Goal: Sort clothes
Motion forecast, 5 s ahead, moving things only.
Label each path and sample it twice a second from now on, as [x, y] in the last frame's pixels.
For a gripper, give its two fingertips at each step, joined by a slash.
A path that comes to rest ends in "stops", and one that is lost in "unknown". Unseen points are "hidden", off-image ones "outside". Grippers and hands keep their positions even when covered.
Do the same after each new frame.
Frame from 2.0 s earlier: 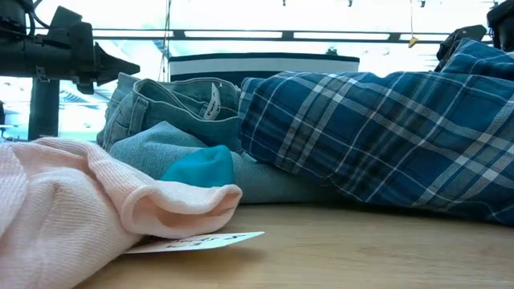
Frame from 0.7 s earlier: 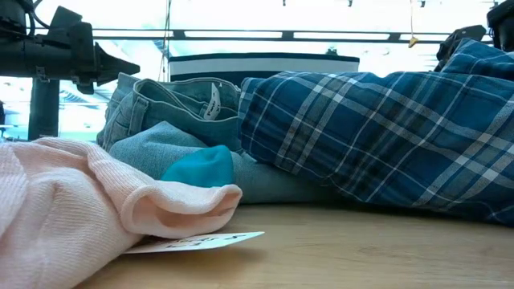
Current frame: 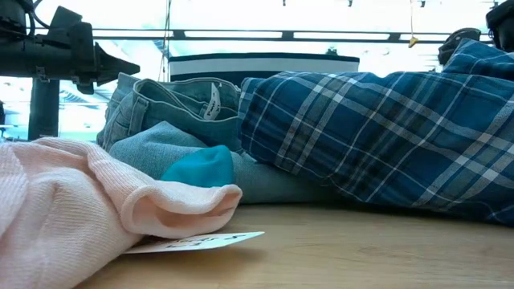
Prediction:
blue plaid garment: [394, 138] [394, 138] [394, 138] [394, 138] [393, 139] [391, 142] [388, 145] [400, 122] [398, 89] [376, 50] [353, 11]
robot's right gripper: [391, 102]/[392, 108] [394, 102]/[392, 110] [402, 78]/[400, 86] [385, 77]/[383, 84] [382, 129]/[376, 131] [373, 196]/[365, 190] [367, 174]/[366, 174] [381, 95]/[381, 96] [379, 52]/[379, 53] [366, 3]/[366, 4] outside

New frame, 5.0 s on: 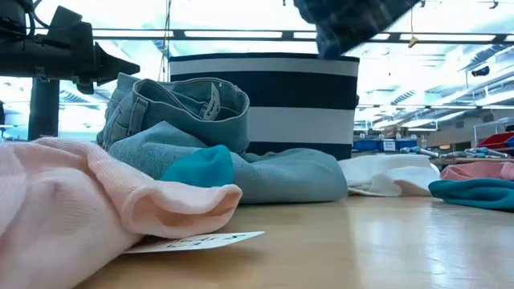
blue plaid garment: [353, 11] [309, 11] [265, 30] hidden hidden hidden hidden hidden hidden hidden hidden
robot's right gripper: outside outside [278, 12]/[279, 13] [264, 99]/[265, 100] [262, 161]/[264, 162] [257, 163]/[266, 167] [266, 73]/[275, 82] outside/[313, 1] outside/[375, 4] [430, 50]/[431, 68] [450, 109]/[449, 118]

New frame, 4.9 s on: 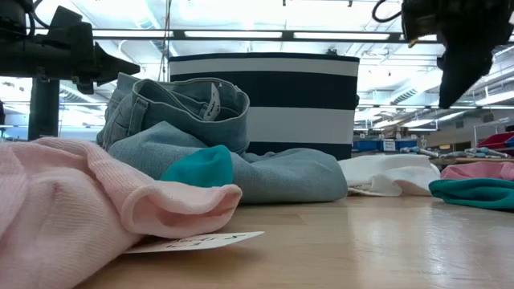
teal sock: [478, 193] [478, 193] [479, 194] [471, 102] [398, 26] [325, 8] [271, 52] hidden hidden hidden hidden
robot's right gripper: [445, 98]/[445, 108] [457, 157]/[453, 157] [478, 208]/[474, 206] [440, 104]/[440, 104] [372, 11]/[372, 11] outside [265, 52]/[265, 52] [257, 125]/[257, 125] [259, 159]/[260, 159] [256, 127]/[263, 131] [259, 43]/[266, 51]

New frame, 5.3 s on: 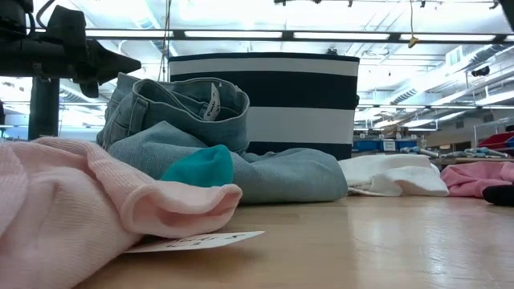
teal sock: [202, 172] [202, 172] [202, 172] [202, 172] [202, 172] [202, 172] [202, 172] [202, 172] [205, 180] [211, 194] [216, 197]
robot's left gripper: [140, 64]/[140, 64] [140, 64]/[140, 64] [138, 51]/[137, 51] [139, 60]/[137, 55] [136, 59]/[131, 48] [142, 64]/[136, 53] [179, 70]/[173, 58] [180, 104]/[172, 90] [168, 170]/[162, 167] [178, 170]/[178, 170] [203, 86]/[203, 86]
robot's right gripper: outside/[275, 2] outside outside outside [408, 58]/[419, 70] [410, 67]/[421, 78] [413, 70]/[424, 81] [413, 70]/[423, 81] [410, 66]/[421, 78] [391, 54]/[402, 66] [391, 61]/[402, 71]

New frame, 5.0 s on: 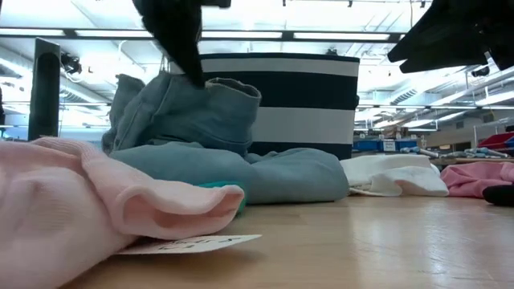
light blue jeans: [211, 146] [211, 148] [211, 150] [211, 150] [211, 150] [211, 150] [211, 150] [211, 150] [212, 151] [213, 155] [215, 157]
robot's left gripper: [203, 86]/[203, 86] [193, 94]/[192, 93] [182, 110]/[181, 110] [203, 98]/[202, 92] [196, 91]/[191, 86] [205, 89]/[201, 83] [200, 93]/[198, 81] [162, 101]/[159, 94] [181, 102]/[177, 100] [161, 131]/[153, 150] [167, 154]/[167, 160]

